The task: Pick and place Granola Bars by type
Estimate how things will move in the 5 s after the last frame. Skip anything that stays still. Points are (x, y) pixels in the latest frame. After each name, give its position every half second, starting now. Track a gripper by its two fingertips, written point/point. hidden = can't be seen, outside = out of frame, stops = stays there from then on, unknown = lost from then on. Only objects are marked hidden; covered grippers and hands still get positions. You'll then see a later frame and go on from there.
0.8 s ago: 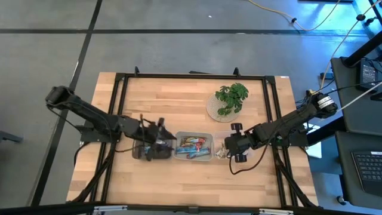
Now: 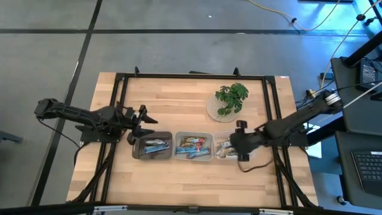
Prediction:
robot's left gripper: (159, 123)/(156, 131) (156, 116)/(155, 123) (152, 113)/(151, 120) (151, 108)/(150, 116) stops
robot's right gripper: (230, 147)/(230, 139) (238, 139)/(239, 131) (244, 133)/(244, 125) (247, 140)/(245, 131) (246, 140)/(244, 131) (245, 140)/(243, 131) (244, 140)/(242, 131) (240, 122)/(240, 114) stops

